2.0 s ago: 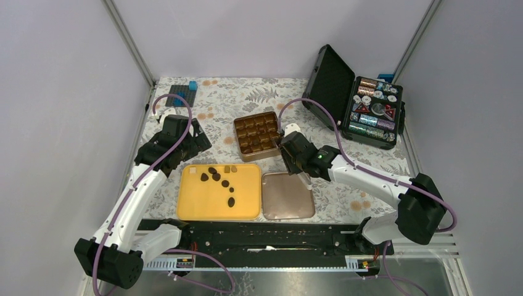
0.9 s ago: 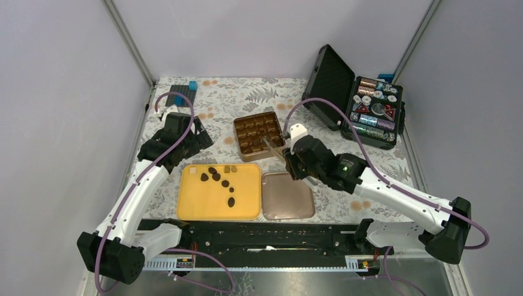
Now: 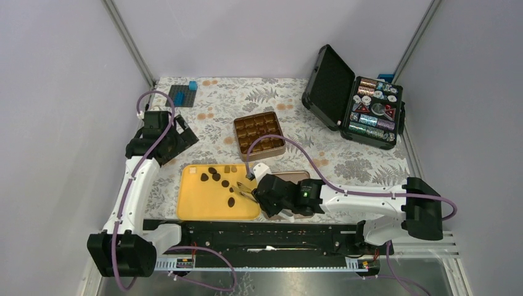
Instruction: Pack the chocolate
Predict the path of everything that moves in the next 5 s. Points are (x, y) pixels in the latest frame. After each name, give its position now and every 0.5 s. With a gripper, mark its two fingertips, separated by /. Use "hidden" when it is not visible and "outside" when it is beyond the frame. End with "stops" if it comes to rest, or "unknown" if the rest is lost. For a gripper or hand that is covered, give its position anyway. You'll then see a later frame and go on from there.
metal tongs: (263, 202) (259, 205) (257, 206) (255, 202) (255, 194) (273, 151) (259, 140) (254, 140) (253, 139) (253, 139) (260, 152)
small round dark chocolate: (231, 190) (231, 190) (231, 189) (232, 184) (234, 174) (252, 124) (242, 123) stops
robot's right gripper: (262, 207)/(268, 201) (260, 211)/(266, 204) (254, 210)/(260, 203) (255, 208)/(260, 202) (258, 199)/(263, 193) (271, 155)/(278, 151) (256, 144)/(262, 141) (252, 145)/(259, 142) (251, 143)/(259, 139) (253, 143)/(258, 140) (258, 153)/(262, 151)

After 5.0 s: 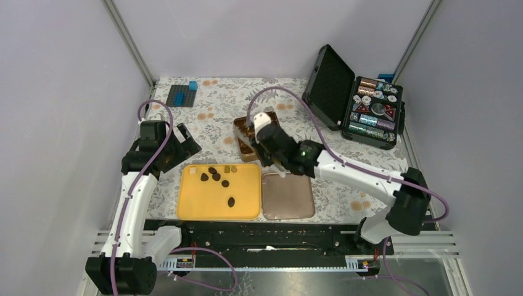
metal tongs: (260, 152) (269, 192) (263, 192) (256, 193) (253, 192) (255, 188) (259, 187) (267, 163) (280, 138) (277, 136) (273, 141)
square caramel chocolate: (234, 169) (234, 169) (234, 169) (234, 169) (233, 168) (231, 164) (235, 161) (245, 136) (266, 116) (266, 117) hidden
robot's right gripper: (258, 154)/(262, 152) (268, 195)/(272, 190) (261, 197)/(268, 191) (255, 199)/(263, 192) (252, 195)/(257, 190) (254, 192)/(260, 187) (258, 191)/(263, 186) (266, 164)/(273, 160) (277, 143)/(283, 140) (274, 138)/(280, 136) (270, 139)/(277, 136)

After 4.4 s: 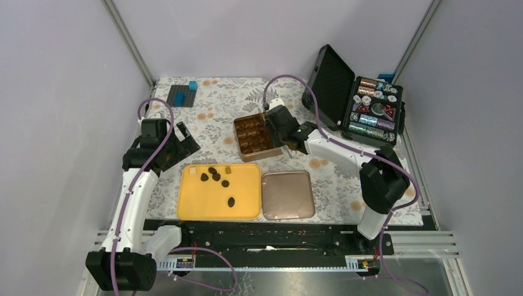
metal tongs: (278, 135) (273, 140) (269, 146) (267, 164) (265, 195) (265, 209) (266, 215) (264, 219) stops
robot's right gripper: (274, 139)/(280, 136) (270, 139)/(277, 136) (271, 138)/(275, 137) (264, 168)/(268, 165) (261, 200)/(267, 195) (263, 218)/(268, 211) (265, 219)/(270, 213) (263, 225)/(269, 217) (258, 225)/(265, 216) (258, 225)/(265, 215) (260, 221)/(268, 212)

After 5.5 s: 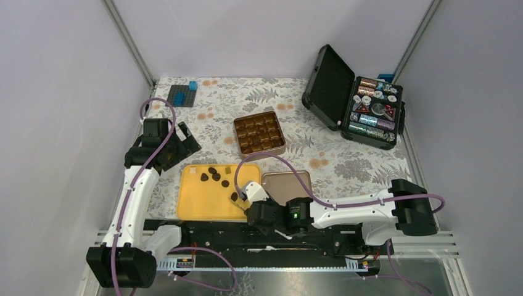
metal tongs: (261, 218) (258, 217) (264, 216) (263, 215) (262, 204) (261, 192) (266, 176) (274, 157) (282, 139) (287, 139) (289, 142)
oval dark chocolate: (234, 196) (235, 196) (238, 194) (237, 192) (237, 180) (237, 168) (246, 153) (257, 136) (269, 120) (274, 121) (275, 124)
robot's right gripper: (259, 221)/(267, 212) (256, 221)/(264, 211) (263, 219)/(272, 210) (261, 220)/(269, 211) (260, 218)/(266, 211) (260, 202)/(266, 196) (280, 153)/(287, 150) (283, 140)/(290, 138) (281, 138)/(287, 136) (284, 143)/(290, 141) (286, 146)/(292, 144)

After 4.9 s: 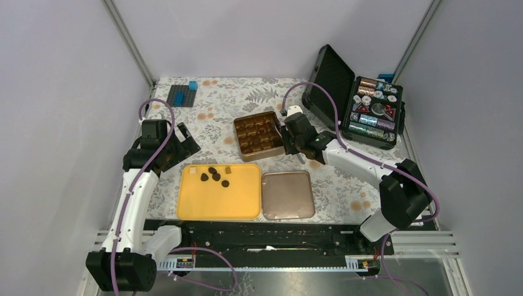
metal tongs: (289, 142) (289, 142) (287, 138) (277, 161) (266, 184) (256, 199) (250, 200) (250, 196) (262, 182) (280, 163) (291, 154)
round dark chocolate: (225, 183) (225, 183) (225, 183) (225, 183) (225, 183) (225, 183) (225, 183) (225, 178) (238, 162) (261, 141) (275, 132)
robot's right gripper: (286, 146)/(292, 144) (285, 146)/(293, 144) (281, 143)/(288, 140) (257, 170)/(262, 166) (259, 196)/(264, 191) (254, 205)/(261, 198) (246, 204)/(253, 196) (248, 200)/(254, 194) (259, 173)/(266, 168) (285, 152)/(293, 148) (288, 155)/(296, 152)

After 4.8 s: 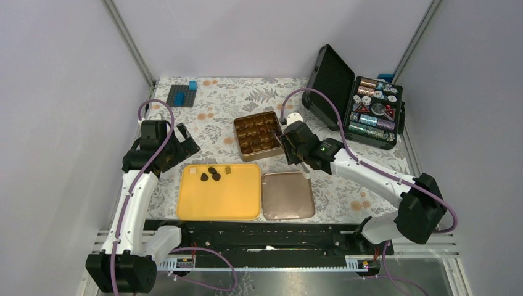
metal tongs: (291, 154) (291, 154) (291, 153) (304, 147) (333, 173) (333, 176) stops
rose-gold tin lid: (288, 195) (288, 195) (288, 195) (288, 195) (288, 195) (288, 195) (288, 195) (288, 195) (287, 191) (285, 183) (282, 175)
robot's left gripper: (177, 161)/(198, 148) (177, 161)/(198, 148) (177, 161)/(198, 148) (178, 161)/(200, 147) (181, 159)/(202, 146) (181, 159)/(202, 146) (182, 160)/(203, 147) (184, 162)/(205, 148) (189, 163)/(209, 150) (225, 161)/(244, 155) (255, 168)/(269, 166)
robot's right gripper: (288, 155)/(295, 152) (288, 155)/(295, 152) (287, 154)/(294, 152) (302, 147)/(306, 146) (327, 173)/(331, 172) (325, 171)/(343, 171) (315, 166)/(334, 166) (309, 187)/(319, 187) (312, 183)/(312, 183) (315, 163)/(315, 163) (309, 161)/(309, 161)

